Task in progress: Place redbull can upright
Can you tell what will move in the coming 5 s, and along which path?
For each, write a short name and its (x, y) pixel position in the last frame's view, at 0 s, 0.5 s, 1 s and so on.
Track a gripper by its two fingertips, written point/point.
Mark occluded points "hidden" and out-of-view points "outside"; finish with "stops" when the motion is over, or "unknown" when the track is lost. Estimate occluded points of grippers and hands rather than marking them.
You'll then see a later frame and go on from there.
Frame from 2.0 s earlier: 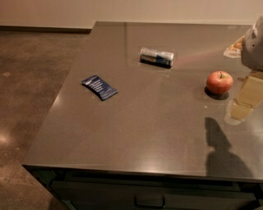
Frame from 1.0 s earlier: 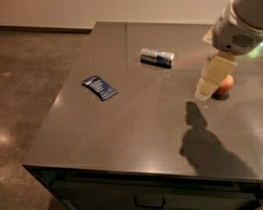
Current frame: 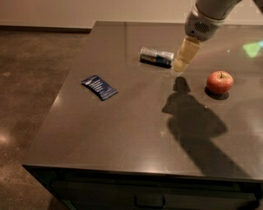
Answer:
robot gripper with tan fingers: (176, 74)/(187, 34) (168, 70)/(179, 35) (162, 67)/(173, 36) (158, 66)/(167, 39) (154, 67)/(162, 42) (150, 68)/(158, 45) (148, 69)/(155, 47) (147, 69)/(153, 50) (148, 66)/(151, 55) (150, 62)/(153, 53) (152, 56)/(155, 47)

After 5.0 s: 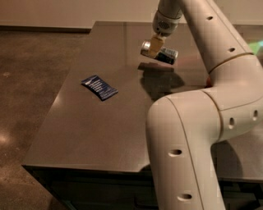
silver and blue Red Bull can: (159, 52) (157, 47) (154, 44) (149, 46) (144, 57) (140, 64) (139, 65) (140, 65) (141, 66) (142, 66) (143, 67)
robot gripper with tan fingers: (152, 56)/(155, 47) (149, 50)/(153, 40) (146, 46)/(150, 36) (141, 47)/(144, 38) (136, 58)/(140, 47) (134, 64)/(138, 54) (134, 63)/(138, 53) (135, 63)/(140, 53) (136, 64)/(142, 55) (137, 66)/(143, 56) (138, 68)/(144, 57)

